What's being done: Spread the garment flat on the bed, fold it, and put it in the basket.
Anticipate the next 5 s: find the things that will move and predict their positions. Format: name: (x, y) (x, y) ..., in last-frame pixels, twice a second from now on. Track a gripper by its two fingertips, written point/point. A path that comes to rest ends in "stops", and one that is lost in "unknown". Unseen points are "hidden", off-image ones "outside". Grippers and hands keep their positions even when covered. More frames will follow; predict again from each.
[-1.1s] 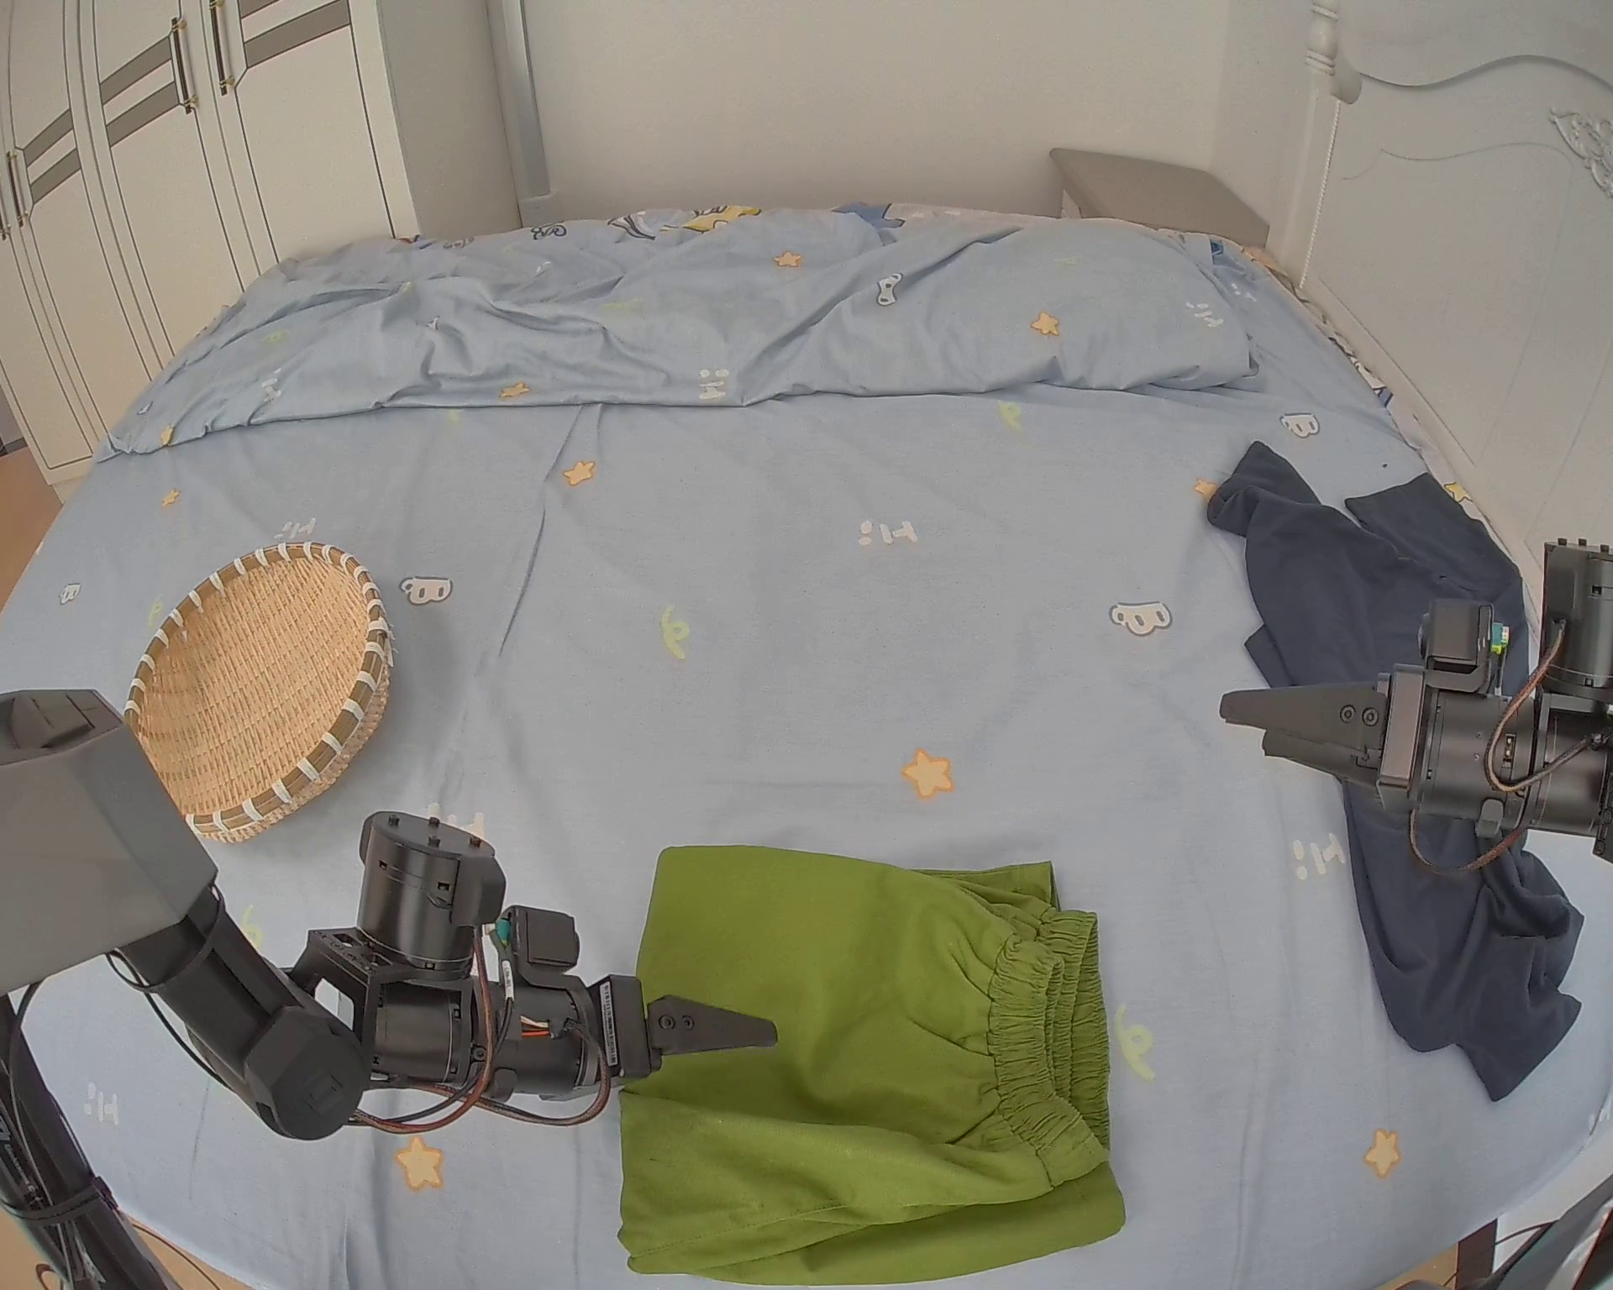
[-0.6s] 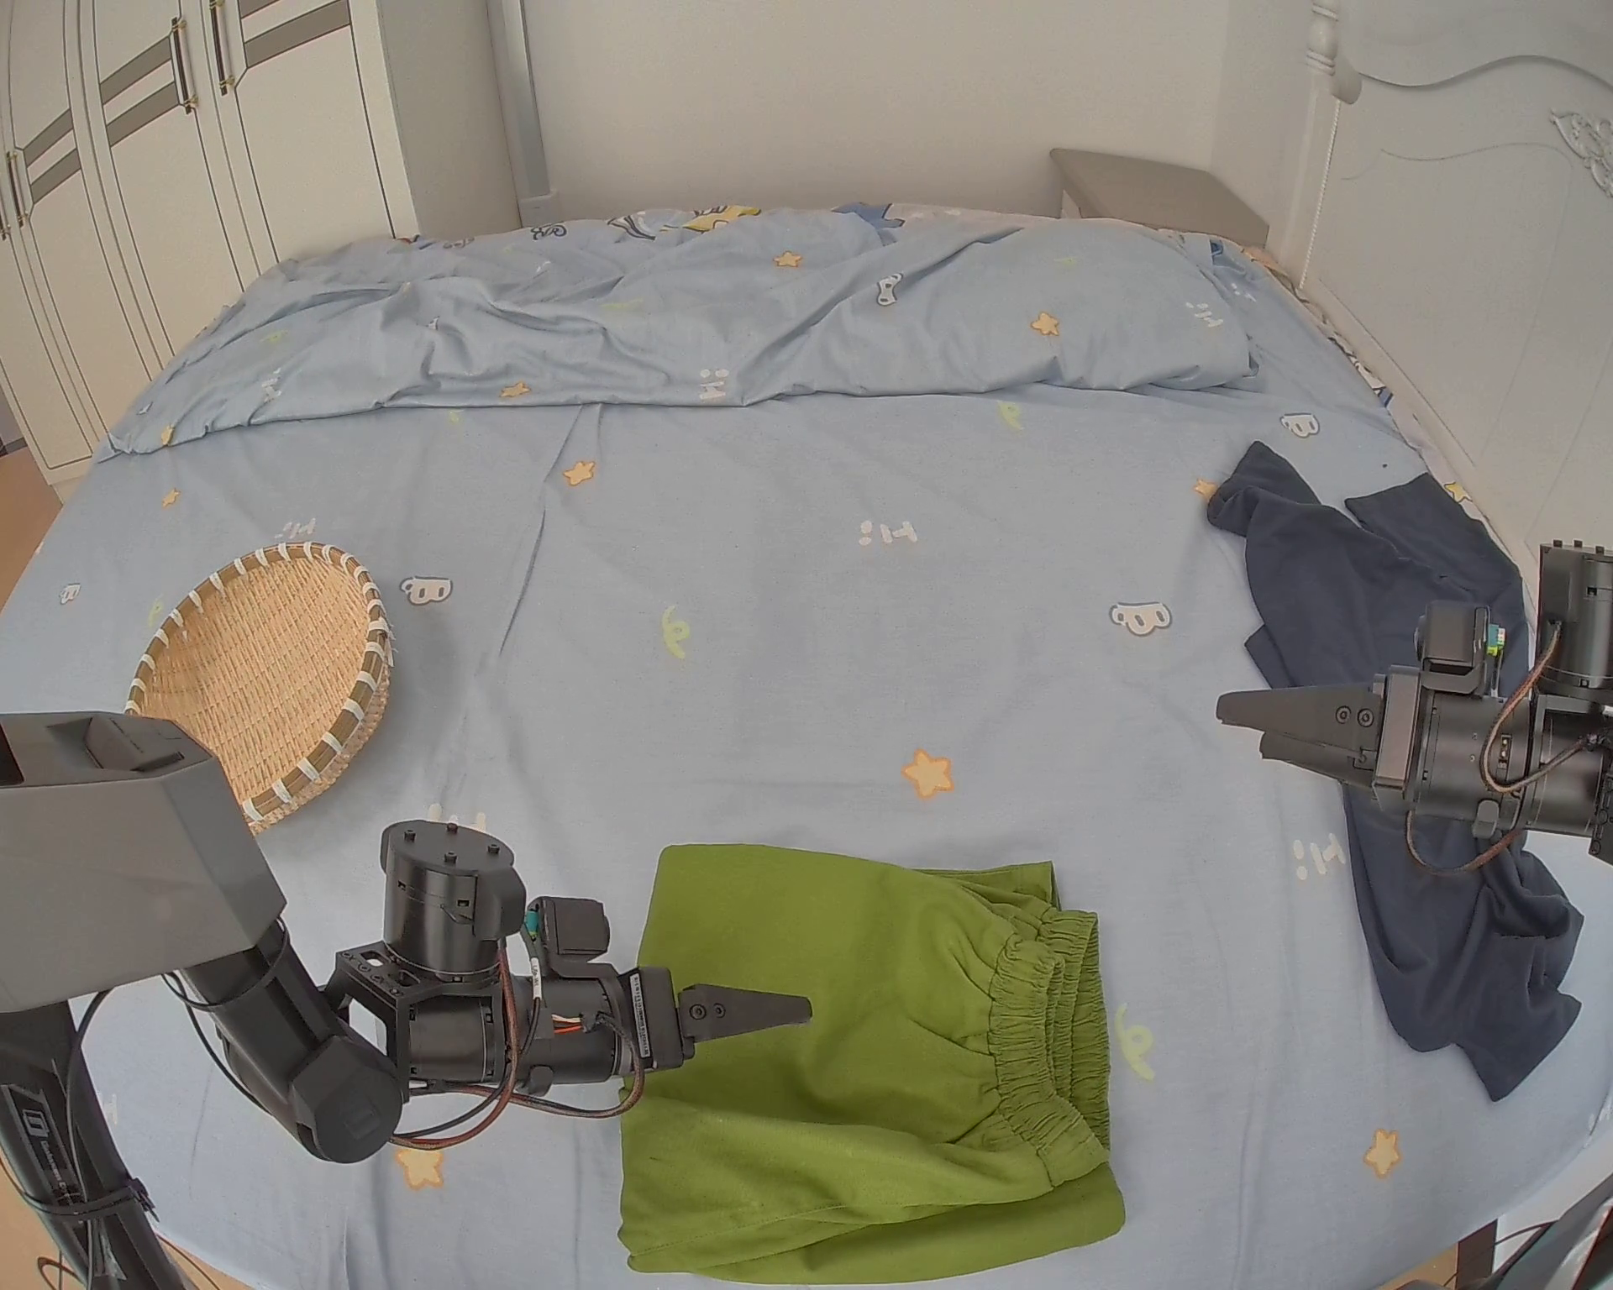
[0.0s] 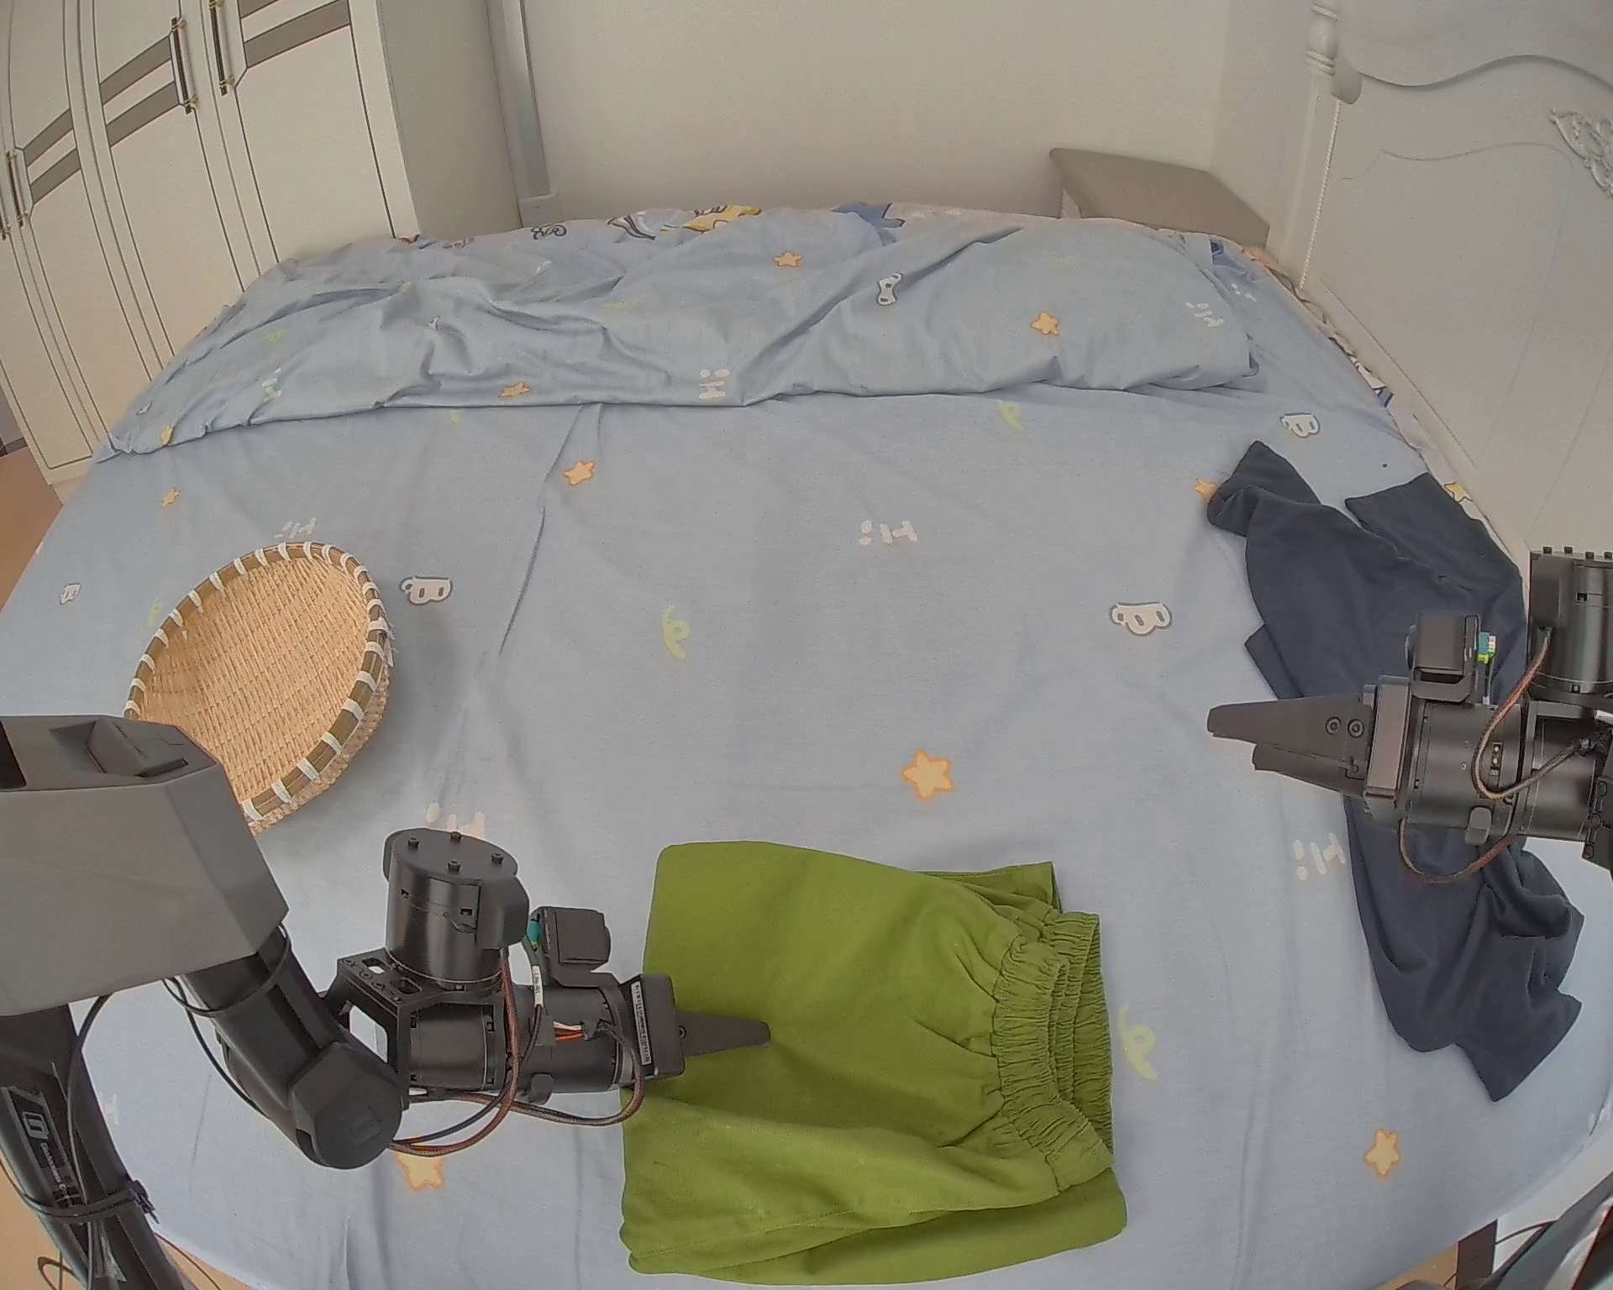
green folded shorts: (864, 1066) (808, 1027) (683, 919) (655, 903) (652, 898) (646, 894) (624, 806) (556, 660) (469, 531) (425, 564) (429, 633)
robot's left gripper: (748, 1024)/(756, 1021) (705, 993)/(713, 989) (598, 826)/(606, 820) (575, 805)/(583, 798) (580, 807)/(588, 800) (584, 827)/(593, 822) (584, 742)/(593, 741) (502, 590)/(513, 590) (389, 436)/(399, 433) (334, 491)/(342, 486) (334, 603)/(342, 600)
robot's right gripper: (1204, 724)/(1248, 756) (1198, 683)/(1246, 724) (1186, 667)/(1239, 712) (1182, 671)/(1235, 716) (1195, 654)/(1246, 701) (1206, 643)/(1255, 690) stops

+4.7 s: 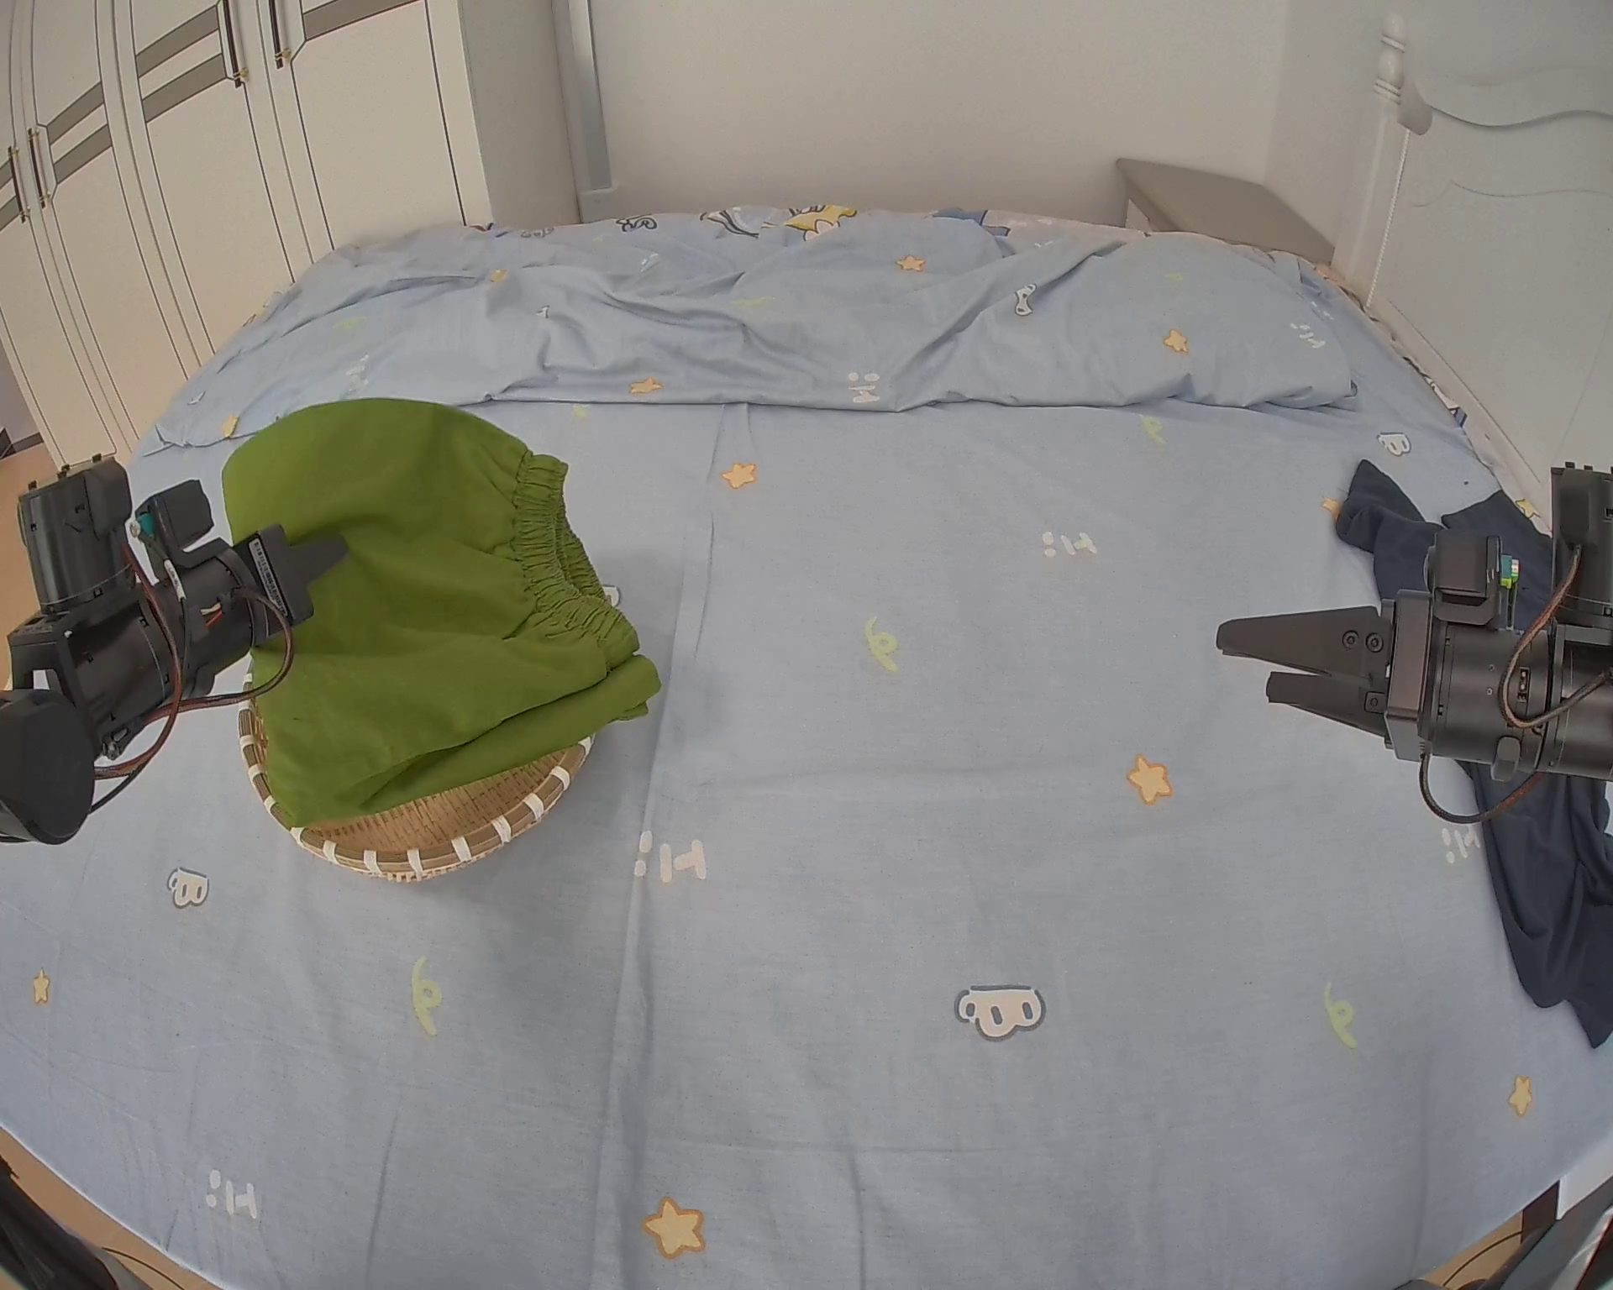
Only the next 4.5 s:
green folded shorts: (423, 607) (433, 650) stops
robot's left gripper: (326, 544)/(334, 540) (342, 629)/(349, 625) (302, 669)/(379, 637) (193, 609)/(299, 586) (43, 703)/(154, 695) outside/(54, 1067) (13, 1108)/(86, 1109) (48, 1069)/(155, 1118) (68, 1079)/(182, 1141) (69, 1081)/(180, 1139)
robot's right gripper: (1214, 641)/(1261, 687) (1212, 644)/(1259, 689) (1211, 646)/(1258, 691) (1210, 681)/(1262, 704) (1326, 944)/(1372, 871) (1436, 1178)/(1479, 1065) (1464, 1191)/(1517, 1094) (1522, 1084)/(1602, 1039) (1530, 1068)/(1610, 1021) (1514, 1085)/(1598, 1027)

